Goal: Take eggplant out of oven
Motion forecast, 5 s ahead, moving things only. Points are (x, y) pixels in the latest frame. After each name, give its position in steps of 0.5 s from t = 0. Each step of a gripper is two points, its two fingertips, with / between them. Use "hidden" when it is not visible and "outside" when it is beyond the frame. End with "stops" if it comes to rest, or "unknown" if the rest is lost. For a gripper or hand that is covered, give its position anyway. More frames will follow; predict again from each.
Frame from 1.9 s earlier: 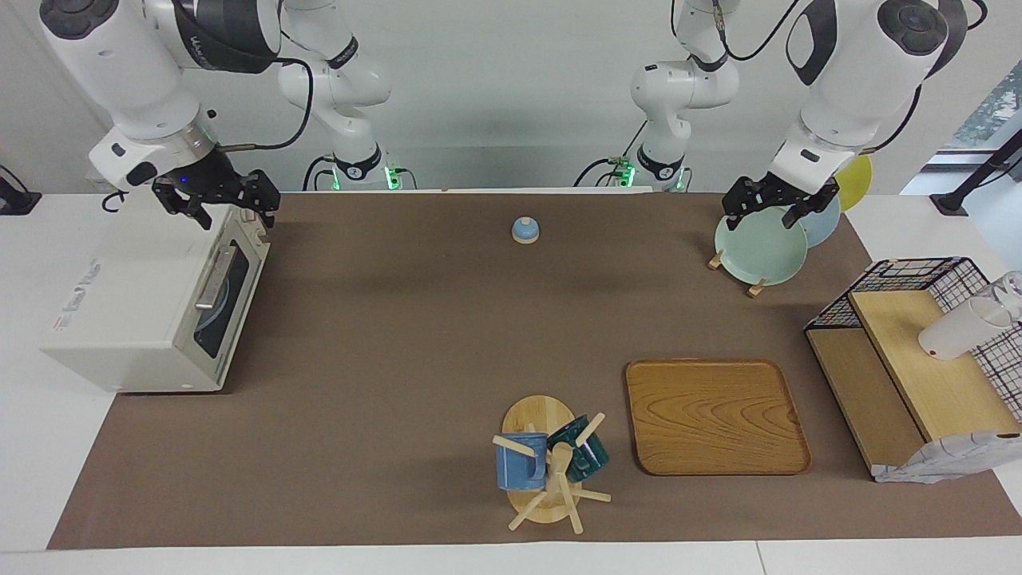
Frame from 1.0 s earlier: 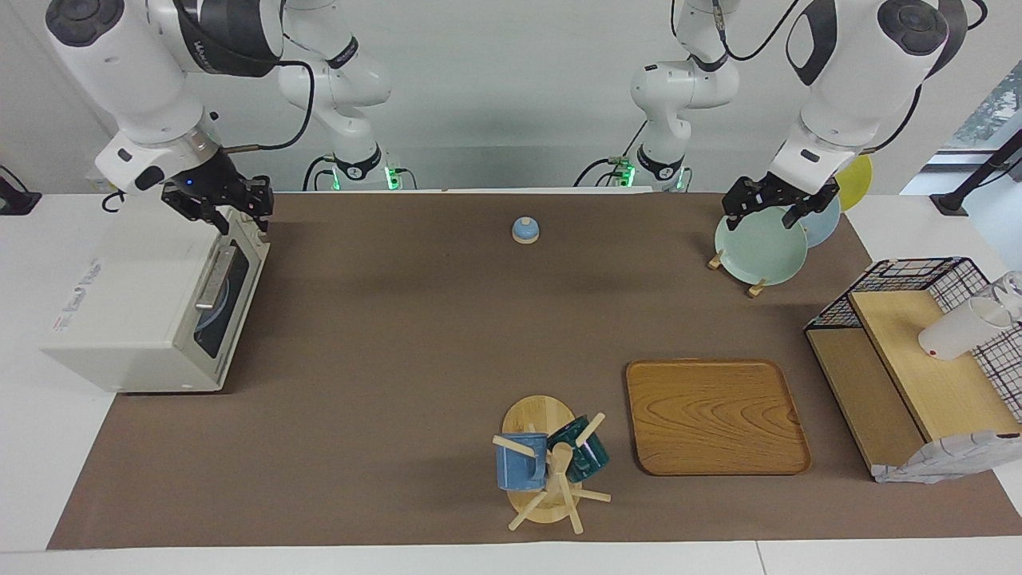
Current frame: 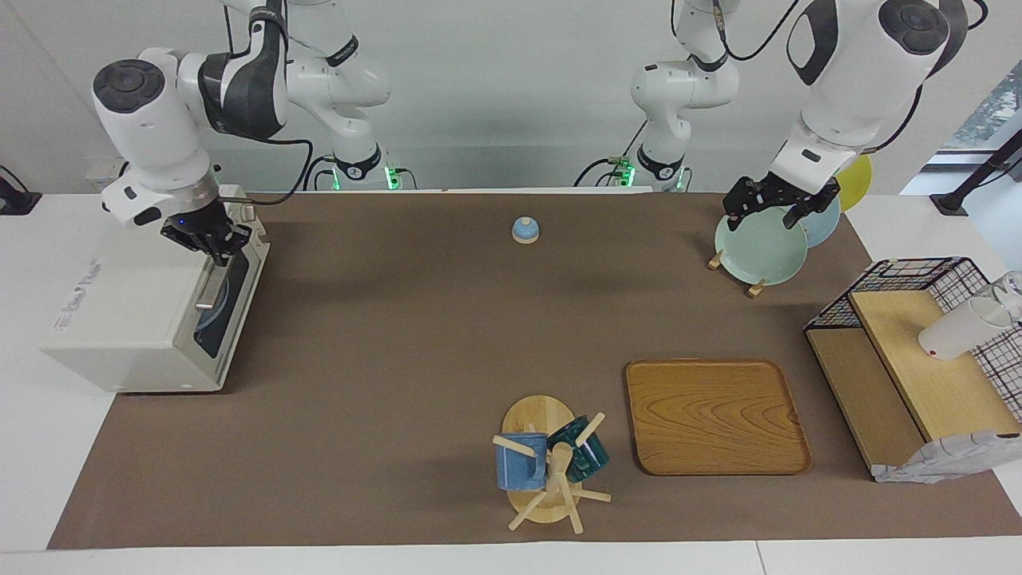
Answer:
toaster oven door: (230, 302) (230, 302) (232, 302) (249, 306) (270, 315) (280, 322) stops
light blue plate: (227, 302) (227, 302) (227, 302) (227, 302) (227, 302) (227, 302) (227, 302) (227, 302) (227, 302) (237, 300) (291, 293)
dark purple eggplant: hidden hidden hidden (195, 303) (203, 303) (214, 303) (216, 303) (216, 303) (216, 303) (226, 303) (280, 298)
robot's left gripper: (735, 227)/(787, 224) (753, 253)/(804, 249) (750, 299)/(800, 296) (739, 318)/(787, 315) (737, 320)/(786, 317) (734, 322)/(782, 319) (723, 324)/(771, 323) (720, 327)/(768, 326) (709, 327)/(756, 327) stops
robot's right gripper: (222, 262)/(222, 262) (217, 267)/(217, 268) (221, 270)/(221, 270) (277, 285)/(278, 285) (313, 313)/(313, 313) (327, 325)/(327, 325) (332, 318)/(334, 318) (277, 299)/(314, 300) (269, 304)/(301, 304) (273, 303)/(280, 303) (305, 296)/(306, 296)

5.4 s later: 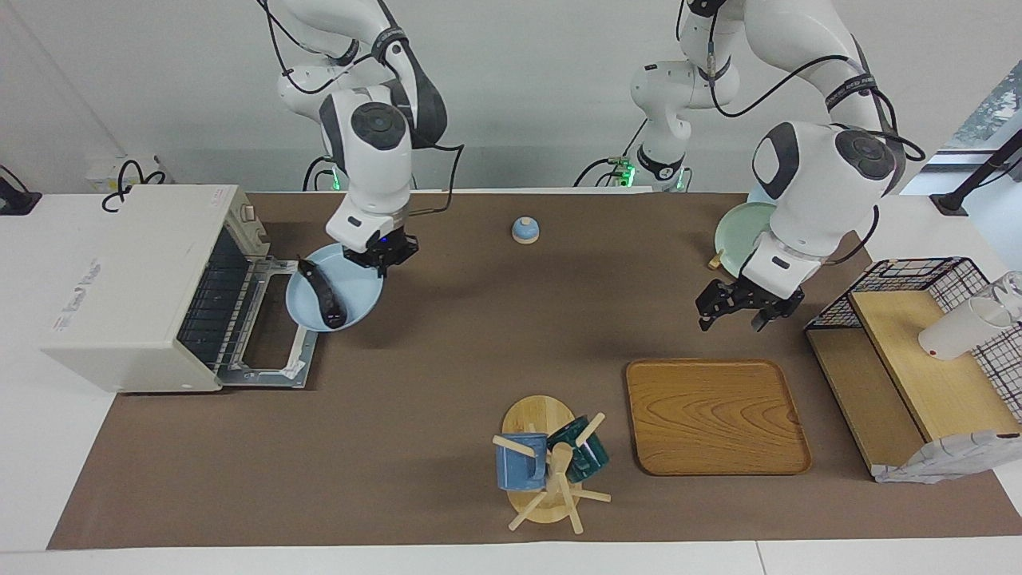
toaster oven door: (281, 323) (281, 323) (281, 323) (281, 323) (281, 323) (281, 323) (281, 323) (281, 323) (281, 322) (274, 318) (247, 306)
light blue plate: (334, 287) (413, 280) (487, 277) (525, 305) (543, 303) stops
dark purple eggplant: (323, 294) (402, 285) (476, 282) (513, 311) (541, 300) (546, 299) (545, 300) (545, 300) (545, 300) (546, 301) (554, 310)
robot's left gripper: (707, 327)/(755, 327) (717, 325)/(765, 325) (719, 321)/(766, 321) (717, 320)/(764, 320) (715, 320)/(762, 320) (698, 320)/(742, 317) (597, 308)/(641, 302) (541, 305)/(581, 301) (527, 309)/(566, 304) (528, 309)/(557, 305) (539, 311)/(552, 309)
robot's right gripper: (379, 275)/(380, 275) (470, 252)/(471, 252) (534, 267)/(535, 267) (566, 294)/(568, 294) (574, 289)/(594, 286) (482, 308)/(488, 308) (379, 330)/(380, 330) (349, 335)/(349, 335) (330, 335)/(331, 335) (316, 322)/(317, 322) (272, 296)/(272, 296)

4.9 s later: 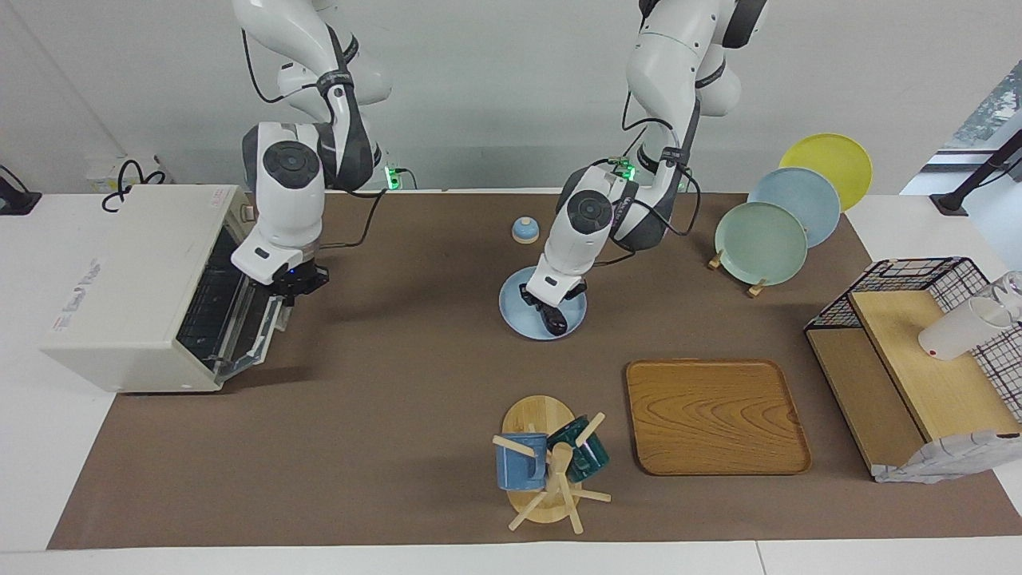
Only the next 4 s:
toaster oven door: (255, 308) (232, 302) stops
dark purple eggplant: (546, 305) (610, 328) (704, 371) (730, 413) (727, 423) stops
robot's left gripper: (537, 310)/(549, 308) (593, 326)/(607, 324) (701, 375)/(716, 372) (718, 418)/(733, 415) (713, 424)/(732, 420) (728, 408)/(773, 399) (764, 295)/(815, 285) (735, 241)/(783, 232) (726, 216)/(774, 212)
robot's right gripper: (288, 303)/(288, 303) (218, 281)/(218, 281) (219, 242)/(220, 242) (240, 235)/(250, 234) (214, 233)/(268, 227) (214, 230)/(271, 226) (236, 230)/(291, 228) stops

